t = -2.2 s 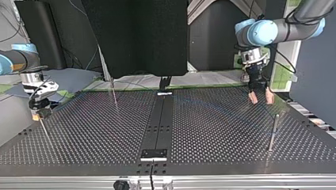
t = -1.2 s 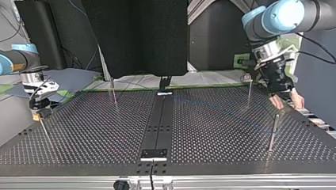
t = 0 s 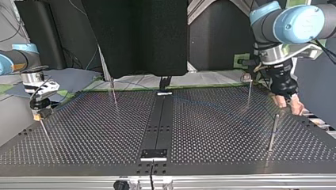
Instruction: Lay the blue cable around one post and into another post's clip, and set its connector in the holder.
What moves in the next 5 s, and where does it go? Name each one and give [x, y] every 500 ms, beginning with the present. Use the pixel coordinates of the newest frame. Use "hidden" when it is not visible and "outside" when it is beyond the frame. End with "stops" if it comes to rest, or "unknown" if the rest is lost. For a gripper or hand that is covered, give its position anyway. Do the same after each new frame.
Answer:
robot's left gripper: [287, 101] [285, 99] [287, 99] [288, 98] [288, 98] [285, 98] [246, 88] [218, 70] [201, 61] [181, 52] [169, 41]

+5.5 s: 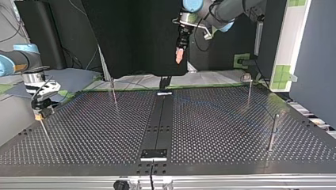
robot's left gripper: [180, 54] [186, 62] [186, 62] [186, 62] [186, 62] [186, 62] [187, 62] [188, 61] stops
robot's right gripper: [45, 114] [44, 114] [45, 114] [45, 114] [44, 114] [42, 113] [39, 112] [36, 111] [32, 108] [37, 104] [44, 97]

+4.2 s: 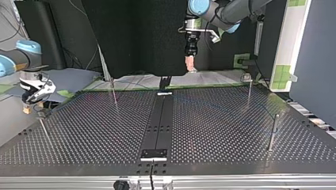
robot's left gripper: [189, 62] [190, 62] [191, 62] [191, 63] [191, 62] [191, 62] [190, 61] [191, 61] [196, 60] stops
robot's right gripper: [33, 107] [40, 101] [45, 96] [61, 94] [78, 91] [93, 87] [117, 77] [134, 71] [143, 64] [140, 64] [140, 63]

